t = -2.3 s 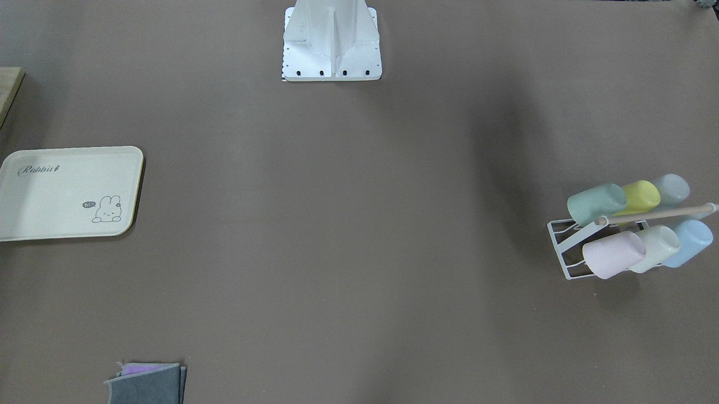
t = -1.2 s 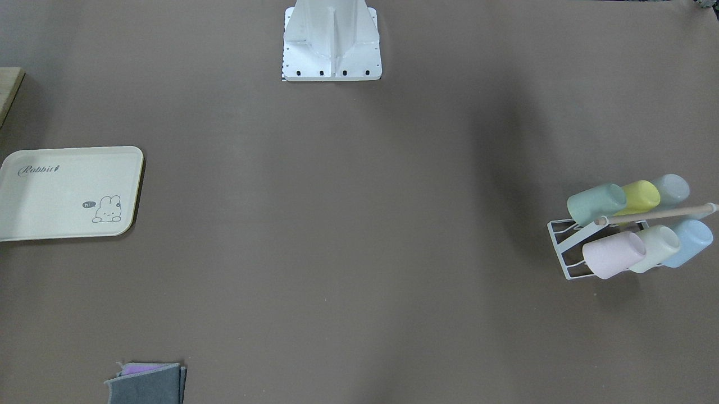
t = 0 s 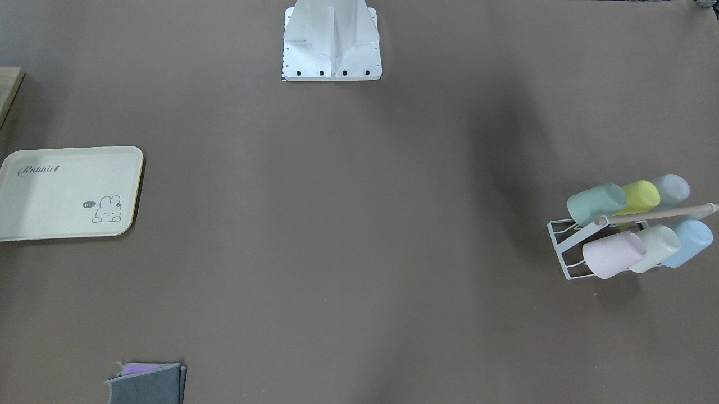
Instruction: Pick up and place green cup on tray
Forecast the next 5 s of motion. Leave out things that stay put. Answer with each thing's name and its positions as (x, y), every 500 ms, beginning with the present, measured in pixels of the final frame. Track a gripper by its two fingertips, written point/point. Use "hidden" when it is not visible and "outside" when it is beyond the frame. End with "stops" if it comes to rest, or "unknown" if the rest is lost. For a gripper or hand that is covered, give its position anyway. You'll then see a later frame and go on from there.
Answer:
robot's left gripper: outside outside outside outside outside/(706, 118) outside/(673, 113) (701, 134)/(647, 121) (692, 139)/(640, 125) (689, 151)/(647, 133) (664, 161)/(641, 138) (621, 187)/(619, 158)
robot's right gripper: outside outside outside outside outside outside outside outside (12, 209)/outside (3, 207)/outside (8, 206)/(6, 206)

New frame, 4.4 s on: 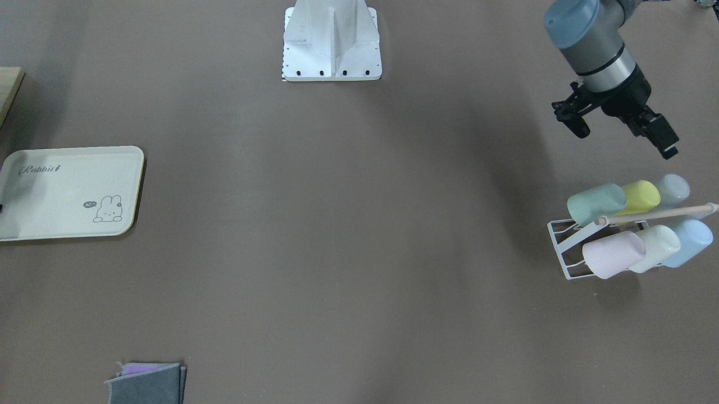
green cup: (597, 203) (597, 203) (597, 203) (597, 203) (597, 203) (597, 203) (598, 204) (599, 204) (605, 203) (615, 196) (623, 181)
white rabbit tray: (66, 193) (77, 194) (117, 206) (180, 217) (259, 212) (318, 207) (337, 200) (353, 195) stops
robot's left gripper: (672, 156)/(643, 135) (631, 184)/(625, 155) (608, 195)/(613, 165) (597, 205)/(605, 175) (596, 214)/(605, 185) (595, 220)/(603, 192) (589, 228)/(598, 200) (591, 227)/(598, 206) (595, 227)/(601, 208) (603, 221)/(610, 201) (619, 199)/(626, 178)
robot's right gripper: (6, 208)/outside (3, 206)/(1, 206) (33, 217)/(31, 218) (117, 235)/(115, 236) (208, 228)/(206, 228) (257, 218)/(255, 218) (276, 214)/(274, 215) (287, 208)/(284, 209) (246, 233)/(221, 235) (118, 246)/(72, 247) outside

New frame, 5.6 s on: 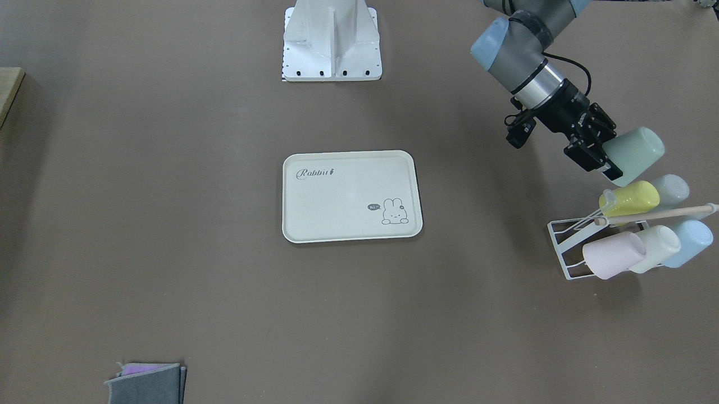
green cup: (631, 156) (596, 165) (556, 175) (512, 186) (467, 189) (418, 180) (369, 171) (361, 179) (356, 176) (352, 177) (351, 182)
robot's left gripper: (619, 177)/(625, 157) (578, 184)/(584, 169) (546, 198)/(549, 188) (500, 204)/(498, 198) (460, 199)/(450, 193) (407, 184)/(391, 172) (372, 184)/(354, 166) (364, 195)/(347, 173) (358, 187)/(343, 164) (354, 192)/(338, 170) (354, 198)/(339, 176)

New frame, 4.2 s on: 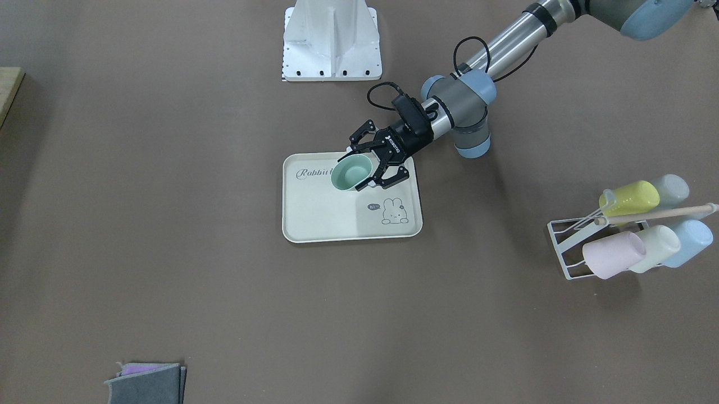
robot's left gripper: (355, 188)/(339, 165) (354, 195)/(339, 173) (353, 200)/(338, 178) (357, 202)/(338, 177) (368, 202)/(346, 172) (363, 192)/(341, 162) (375, 210)/(347, 181) (443, 253)/(409, 232) (537, 269)/(494, 258) (588, 266)/(536, 254) (673, 230)/(613, 218)

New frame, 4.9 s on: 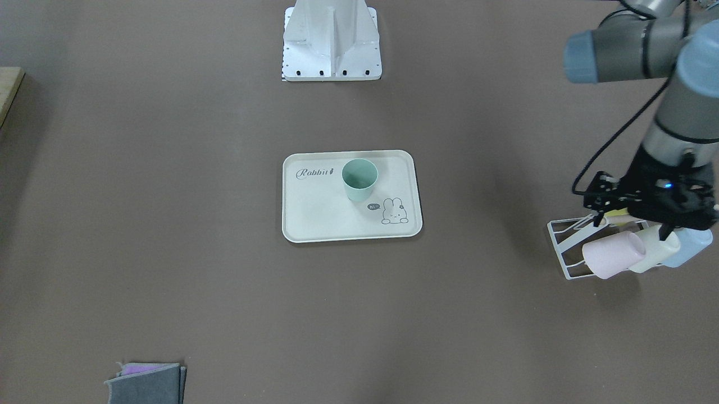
robot's left gripper: (657, 237)/(597, 224) outside/(718, 176) outside outside outside outside outside outside outside outside outside

